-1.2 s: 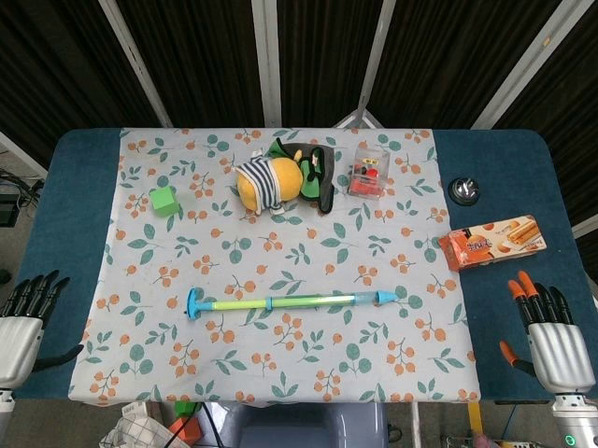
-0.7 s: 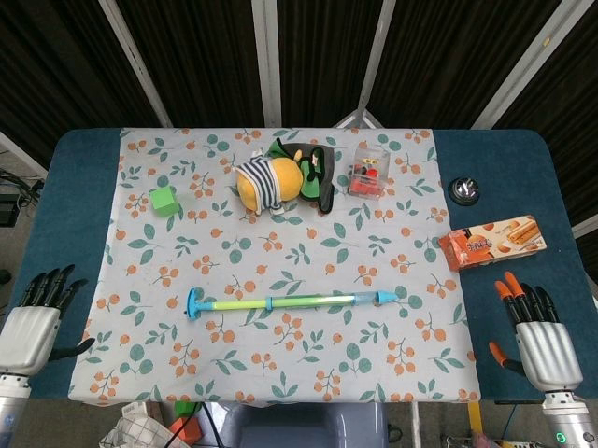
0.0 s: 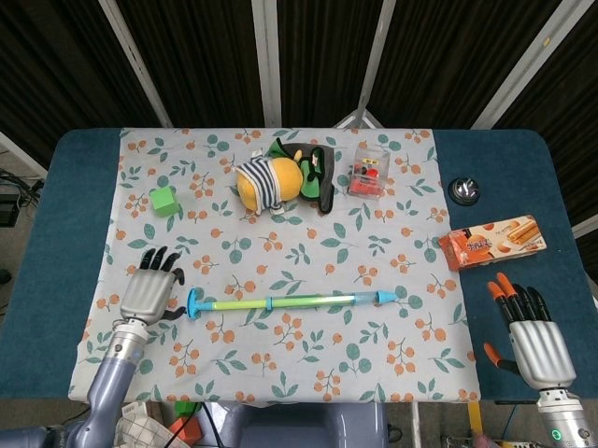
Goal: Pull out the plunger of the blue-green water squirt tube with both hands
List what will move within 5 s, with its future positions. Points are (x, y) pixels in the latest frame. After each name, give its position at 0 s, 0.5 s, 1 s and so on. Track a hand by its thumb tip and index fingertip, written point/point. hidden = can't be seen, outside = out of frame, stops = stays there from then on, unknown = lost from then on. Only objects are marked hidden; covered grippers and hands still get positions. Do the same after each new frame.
left robot hand: (184, 309)/(182, 283) (206, 315)/(205, 294) (211, 314)/(210, 298) (212, 312)/(211, 298) (216, 309)/(215, 295) stops
right robot hand: (486, 344)/(490, 284) (485, 345)/(489, 285) (484, 345)/(489, 284) (483, 345)/(487, 284) (464, 340)/(466, 279) (417, 326)/(414, 269) (400, 322)/(391, 272) (401, 321)/(394, 281) (400, 321)/(395, 292) (399, 320)/(395, 301) (396, 321)/(392, 301)

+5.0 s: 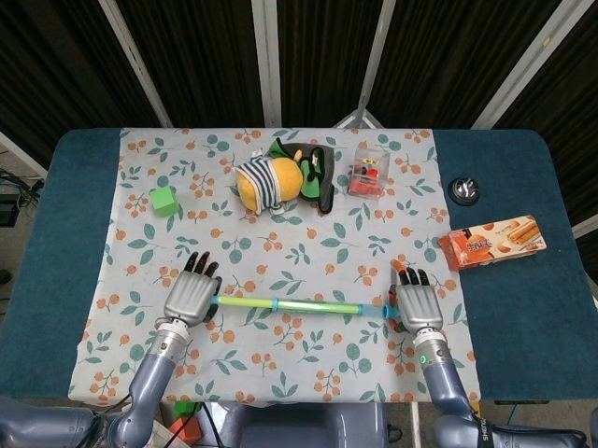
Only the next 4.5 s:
blue-green water squirt tube: (297, 305) (301, 305) (304, 305) (307, 303) stops
left robot hand: (216, 305)/(216, 292) (220, 307)/(220, 294) (219, 308)/(218, 295) (212, 309)/(211, 296) (201, 309)/(200, 296) (191, 305)/(190, 293) (182, 303)/(181, 290) (184, 311)/(187, 268) (163, 320)/(164, 257) (125, 332)/(117, 265)
right robot hand: (396, 321)/(392, 301) (394, 320)/(391, 301) (401, 318)/(399, 299) (414, 314)/(411, 295) (434, 310)/(430, 289) (450, 308)/(447, 287) (464, 306)/(462, 287) (459, 312)/(460, 270) (467, 319)/(473, 260) (487, 325)/(496, 263)

